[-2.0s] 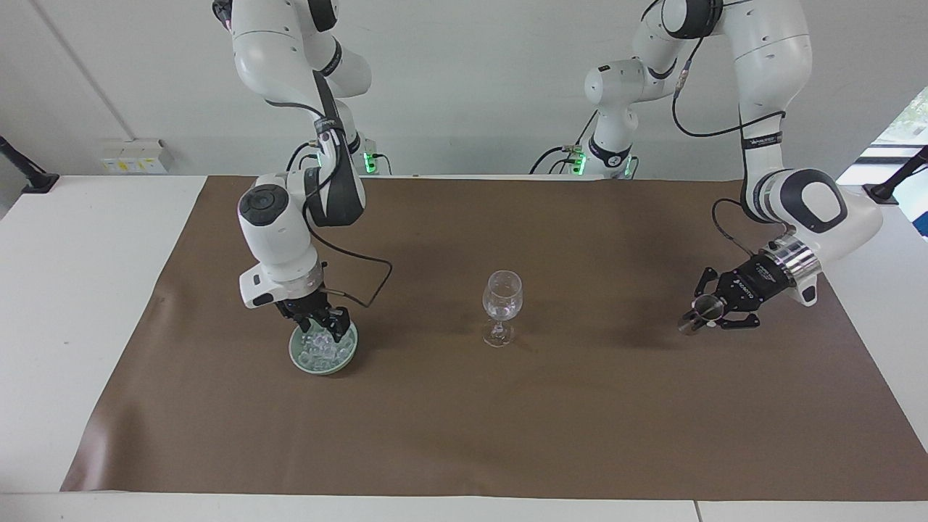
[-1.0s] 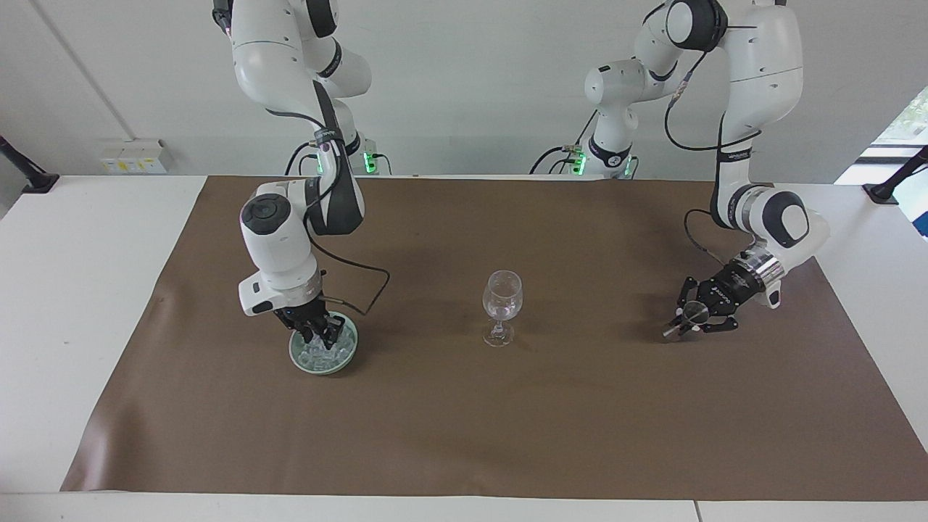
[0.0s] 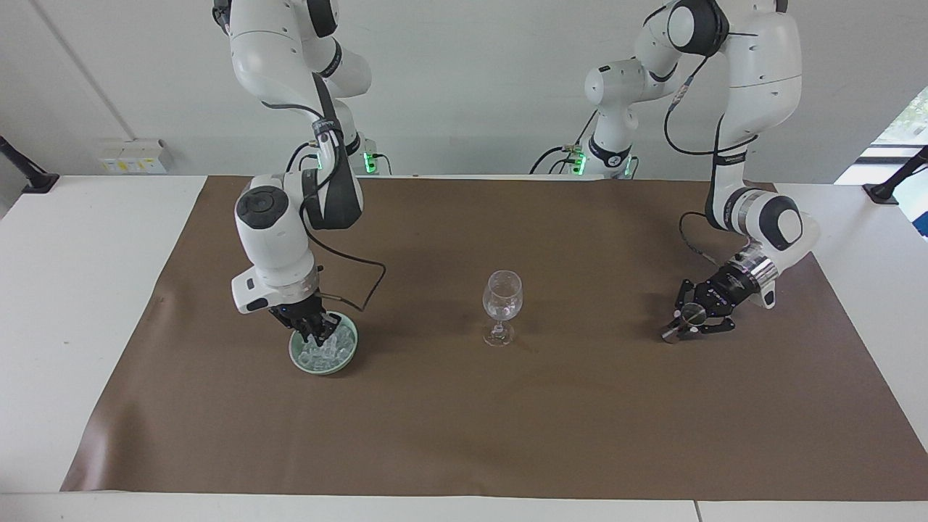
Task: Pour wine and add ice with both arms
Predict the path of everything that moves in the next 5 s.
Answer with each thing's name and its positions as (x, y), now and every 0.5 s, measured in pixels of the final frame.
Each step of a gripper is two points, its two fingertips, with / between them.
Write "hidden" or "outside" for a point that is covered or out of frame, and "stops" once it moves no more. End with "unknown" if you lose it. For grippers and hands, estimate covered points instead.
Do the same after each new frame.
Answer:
clear ice cube: (315, 342) (353, 319) (431, 300) (478, 290) (497, 281) (500, 262) (498, 264) (497, 272) (499, 277) stops
robot's left gripper: (680, 336)/(672, 329) (692, 343)/(666, 317) (712, 339)/(680, 309) (743, 324)/(717, 297) (762, 314)/(745, 292) (778, 309)/(773, 290) (765, 295)/(780, 281) (736, 272)/(769, 262) (714, 237)/(759, 233) (689, 225)/(737, 225) (697, 206)/(748, 207)
robot's right gripper: (310, 340)/(320, 343) (350, 318)/(362, 321) (433, 302)/(444, 304) (475, 290)/(485, 293) (495, 282)/(506, 285) (498, 264)/(508, 267) (496, 263)/(506, 265) (496, 277)/(506, 279) stops

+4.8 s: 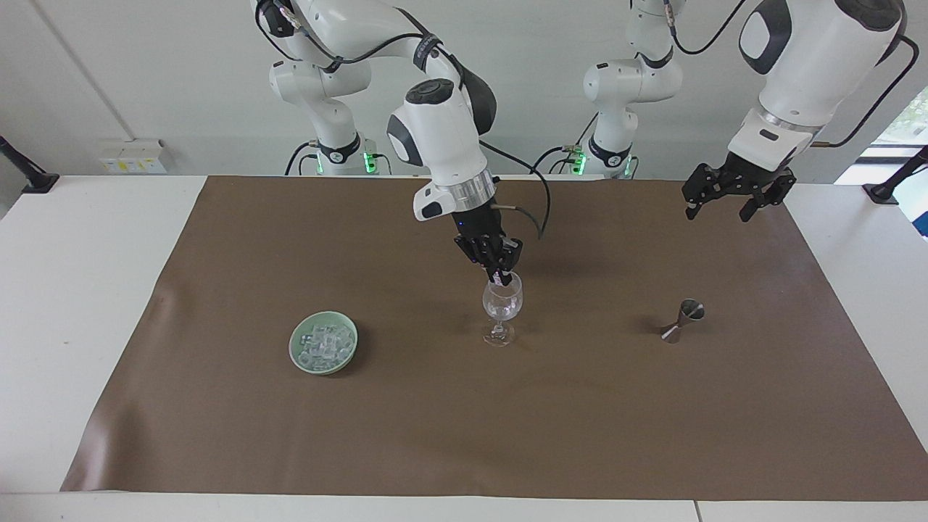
clear ice cube: (499, 280) (500, 283) (500, 284) (501, 296) (502, 306) stops
robot's left gripper: (692, 217)/(742, 218) (699, 203)/(750, 204) (708, 199)/(759, 199) (711, 195)/(762, 195) stops
robot's right gripper: (496, 281)/(506, 283) (498, 284)/(508, 286) (498, 284)/(508, 287) (498, 284)/(508, 287) (496, 284)/(509, 287) (489, 274)/(502, 278) (381, 245)/(397, 248) (269, 212)/(289, 212) (263, 203)/(290, 202) (185, 187)/(237, 184) (169, 178)/(222, 173)

